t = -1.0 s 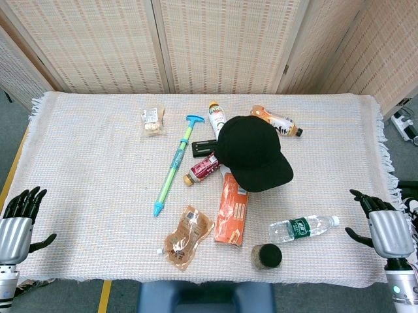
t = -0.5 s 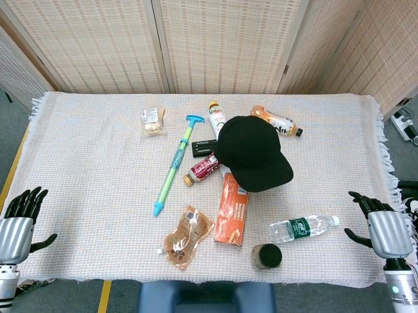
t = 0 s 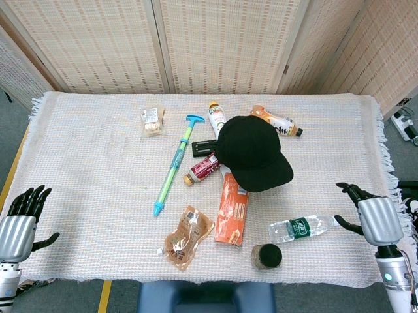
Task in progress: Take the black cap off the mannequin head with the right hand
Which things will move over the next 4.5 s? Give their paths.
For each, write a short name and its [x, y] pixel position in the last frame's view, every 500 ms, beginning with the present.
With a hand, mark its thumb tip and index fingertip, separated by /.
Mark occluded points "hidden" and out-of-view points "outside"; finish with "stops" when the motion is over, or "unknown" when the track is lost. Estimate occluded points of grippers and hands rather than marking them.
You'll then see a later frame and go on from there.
black baseball cap: [253, 153] [253, 153] [252, 152] [249, 145] [247, 131] [248, 116] [280, 111] [307, 148] [302, 166] [302, 168]
left robot hand: [59, 233]/[51, 188] [60, 233]/[53, 189] [58, 234]/[50, 189] [59, 234]/[51, 189] [62, 233]/[56, 188] [67, 233]/[62, 187] [70, 233]/[66, 188] [74, 235]/[71, 190] [73, 237]/[71, 192] [71, 239]/[68, 193]
right robot hand: [336, 217]/[336, 184] [293, 192]/[288, 166] [272, 184]/[270, 165] [268, 169]/[267, 155] [267, 145]/[269, 132] [267, 124]/[270, 109] [296, 113]/[297, 96] [325, 148]/[324, 132] [312, 175]/[310, 160] [307, 175]/[301, 152]

